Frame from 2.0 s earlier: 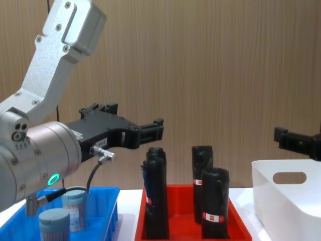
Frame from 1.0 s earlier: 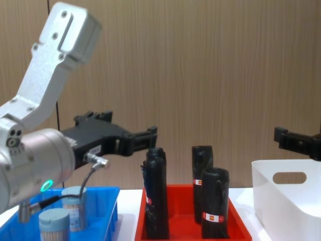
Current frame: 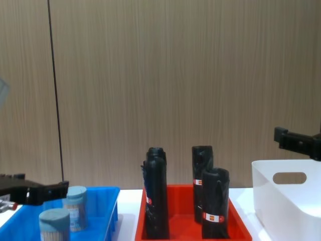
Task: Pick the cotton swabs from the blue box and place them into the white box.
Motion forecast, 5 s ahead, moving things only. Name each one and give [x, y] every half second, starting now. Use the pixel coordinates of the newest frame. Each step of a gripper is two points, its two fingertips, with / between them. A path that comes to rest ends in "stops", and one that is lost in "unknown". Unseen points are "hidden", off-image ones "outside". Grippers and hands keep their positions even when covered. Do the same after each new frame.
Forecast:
cotton swab jar with blue lid: [55, 233] [55, 233] [55, 233] [55, 233] [55, 233] [55, 233] [57, 228] [59, 203] [73, 175] [95, 164] [123, 161]
left gripper: [65, 189]/[21, 180] [58, 199]/[16, 193] [64, 209]/[24, 203] [70, 216]/[32, 209] [76, 220]/[40, 213] [78, 223]/[46, 216] [76, 219]/[54, 213] [78, 194]/[56, 189] [90, 165]/[69, 159] [110, 153]/[91, 146] [137, 149]/[120, 141]

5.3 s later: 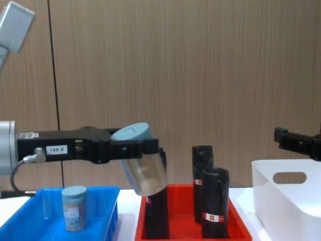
cotton swab jar with blue lid: [140, 159] [158, 157] [162, 155] stops
left gripper: [153, 146]/[137, 137] [169, 144]/[155, 134] [173, 142]/[159, 132] stops
right gripper: [278, 135]/[320, 127] [278, 135]/[320, 127] [277, 135]/[320, 127] [276, 137]/[320, 127] [270, 145]/[308, 132] [260, 154]/[291, 137] [243, 163]/[268, 142] [221, 168]/[245, 145] [201, 169]/[226, 145] [188, 171]/[211, 147] [176, 177]/[199, 152]

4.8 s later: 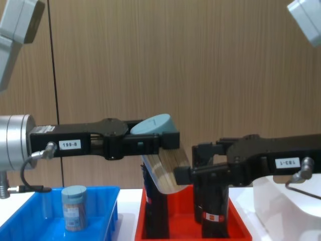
cotton swab jar with blue lid: [162, 154] [162, 154] [162, 154] [162, 154] [162, 154] [160, 153] [159, 151] [177, 146] [221, 137] [268, 130] [299, 136]
right gripper: [180, 176]/[203, 151] [171, 179]/[194, 153] [165, 181]/[190, 155] [161, 181]/[185, 157] [158, 181]/[179, 159] [155, 178]/[171, 161] [153, 175]/[170, 158] [172, 168]/[188, 153] [214, 157]/[232, 145] [259, 148]/[278, 139] [292, 151]/[307, 144]

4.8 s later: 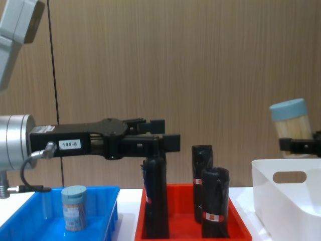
cotton swab jar with blue lid: [293, 129] [309, 147] [320, 163] hidden hidden hidden hidden hidden hidden hidden hidden
left gripper: [175, 143]/[160, 127] [175, 143]/[160, 127] [175, 143]/[160, 127] [175, 143]/[160, 127] [180, 147]/[160, 130] [186, 149]/[159, 132] [187, 149]/[154, 131] [183, 145]/[146, 128] [176, 139]/[134, 123] [168, 134]/[124, 117] [160, 128]/[114, 112]
right gripper: [283, 145]/[302, 138] [304, 159]/[313, 153] [320, 172]/[320, 166] [316, 177]/[320, 170] [306, 175]/[320, 168] [290, 167]/[320, 159] [280, 151]/[320, 142] [278, 136]/[320, 127] stops

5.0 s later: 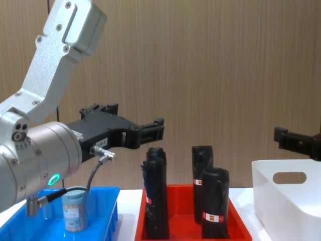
black garbage bag roll: [215, 215] [215, 215] [215, 215] [215, 215] [215, 215] [215, 215] [215, 215] [214, 215] [213, 215] [211, 192] [229, 146]
right gripper: [278, 135]/[320, 127] [276, 137]/[320, 129] [262, 151]/[305, 141] [247, 166]/[286, 155] [233, 176]/[269, 164] [219, 182]/[254, 169] [204, 188]/[239, 174] [198, 189]/[226, 176] [197, 187]/[215, 178] [197, 162]/[216, 154] [217, 117]/[235, 110]

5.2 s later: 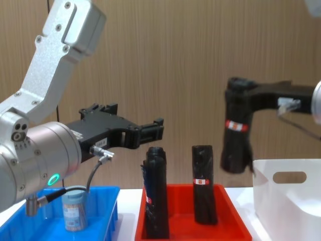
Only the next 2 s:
black garbage bag roll: [238, 126] [278, 106] [298, 120] [305, 146] [307, 172]
right gripper: [228, 96]/[244, 90] [268, 78]/[286, 73] [287, 94]/[305, 89] [293, 118]/[310, 114] [293, 135]/[313, 130]

